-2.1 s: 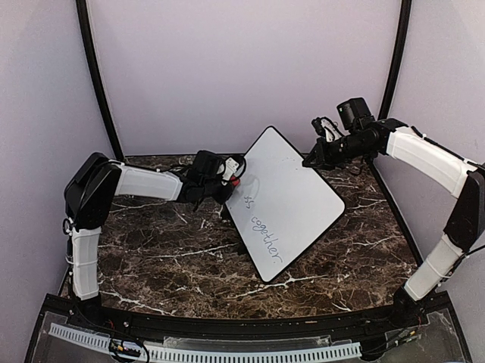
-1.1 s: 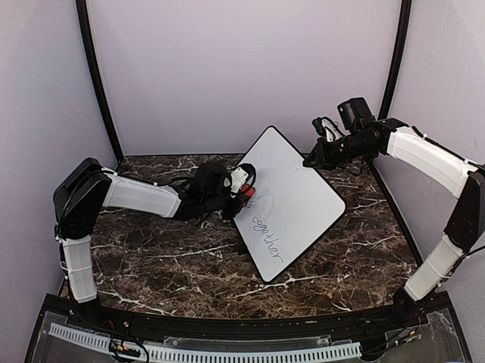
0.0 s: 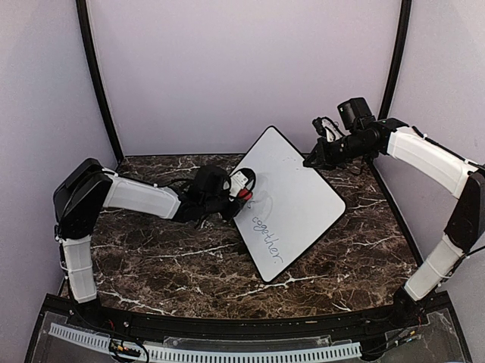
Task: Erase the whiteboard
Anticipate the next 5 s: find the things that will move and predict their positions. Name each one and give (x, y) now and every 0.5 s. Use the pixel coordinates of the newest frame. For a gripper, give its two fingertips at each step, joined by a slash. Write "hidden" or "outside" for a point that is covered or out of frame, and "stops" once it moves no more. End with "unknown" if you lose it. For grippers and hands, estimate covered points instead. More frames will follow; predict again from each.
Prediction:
red and black eraser: (243, 196) (246, 197) (240, 191) (252, 200) (249, 200) (232, 196) (253, 205) (244, 199) (243, 204) (241, 194) (242, 189)
robot's left gripper: (241, 199)/(246, 203) (243, 198)/(248, 203) (234, 192)/(238, 196) (253, 205)/(258, 210) (240, 196)/(244, 201) (228, 199)/(232, 203) (252, 208)/(256, 213) (247, 200)/(251, 205) (238, 200)/(242, 205) (240, 199)/(244, 204) (241, 181)/(245, 186)

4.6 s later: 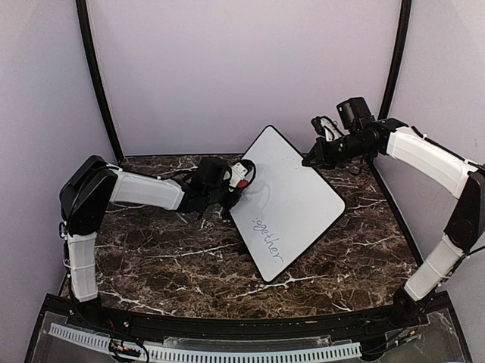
red and black eraser: (240, 185) (242, 190) (245, 195) (242, 201) (255, 212) (246, 210) (245, 212) (243, 215) (249, 218) (260, 222) (254, 224)
robot's left gripper: (237, 188)/(241, 192) (244, 188)/(249, 193) (243, 196)/(247, 201) (236, 200)/(241, 205) (258, 218)/(263, 223) (234, 209)/(239, 213) (243, 227)/(248, 233) (246, 228)/(251, 234) (240, 213)/(245, 218) (259, 223)/(263, 229) (241, 213)/(246, 217)

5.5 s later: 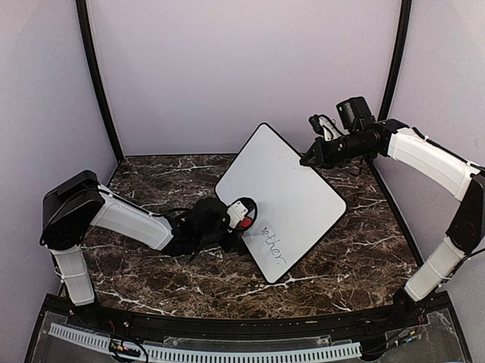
red and black eraser: (244, 225) (250, 232) (253, 233) (254, 234) (250, 227) (246, 220) (260, 236) (257, 222) (258, 207) (272, 221) (270, 222)
robot's left gripper: (241, 224)/(245, 229) (249, 233)/(253, 238) (251, 232)/(255, 238) (257, 237)/(261, 243) (250, 231)/(255, 237) (243, 218)/(248, 223) (259, 234)/(263, 240) (254, 222)/(258, 227) (254, 204)/(259, 210) (272, 222)/(275, 228) (257, 208)/(261, 214)

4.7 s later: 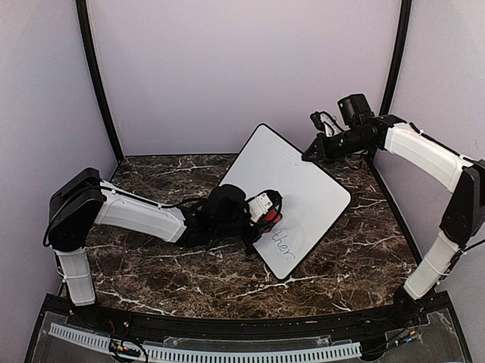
red and black eraser: (270, 219) (271, 224) (274, 234) (270, 230) (265, 231) (267, 241) (270, 248) (275, 243) (282, 229) (285, 220) (281, 221)
robot's left gripper: (267, 216)/(270, 222) (259, 210)/(263, 215) (273, 236)/(276, 243) (262, 223)/(266, 229) (262, 233)/(266, 239) (266, 240)/(269, 246) (268, 246)/(270, 252) (274, 237)/(277, 243) (280, 221)/(283, 227) (285, 215)/(288, 221) (277, 223)/(280, 229)

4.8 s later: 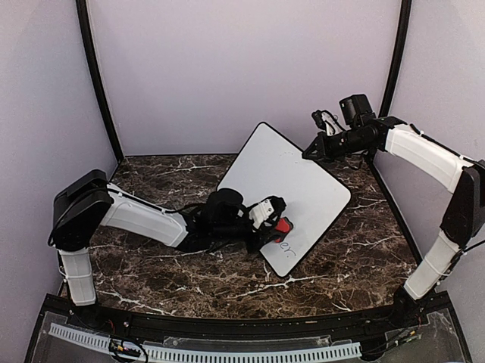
red and black eraser: (281, 229) (281, 204) (281, 209) (281, 214) (280, 219) (276, 220) (272, 220) (270, 221) (278, 223) (283, 237) (282, 231)
robot's left gripper: (279, 226)/(282, 232) (280, 202)/(284, 207) (279, 212)/(283, 218) (281, 220)/(285, 226) (277, 216)/(281, 221) (272, 212)/(276, 217) (269, 217)/(273, 222) (269, 220)/(272, 225) (276, 222)/(280, 228) (279, 233)/(283, 239) (278, 228)/(281, 234)

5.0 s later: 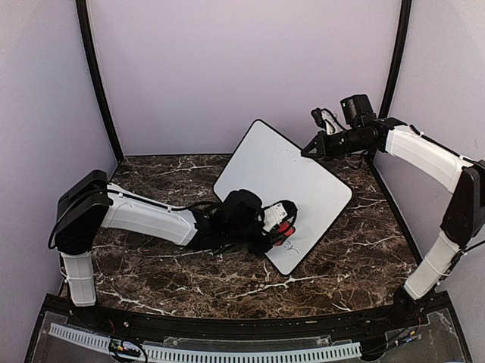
red and black eraser: (283, 232) (268, 216) (268, 218) (283, 241) (275, 227) (281, 236) (287, 247) (281, 242) (279, 240) (287, 249) (283, 244)
robot's left gripper: (278, 228)/(282, 235) (263, 213)/(267, 218) (265, 217)/(269, 223) (280, 238)/(283, 245) (269, 223)/(273, 229) (269, 222)/(272, 228) (283, 243)/(285, 250) (277, 240)/(280, 246) (274, 237)/(277, 244) (286, 252)/(289, 259) (277, 239)/(280, 245)

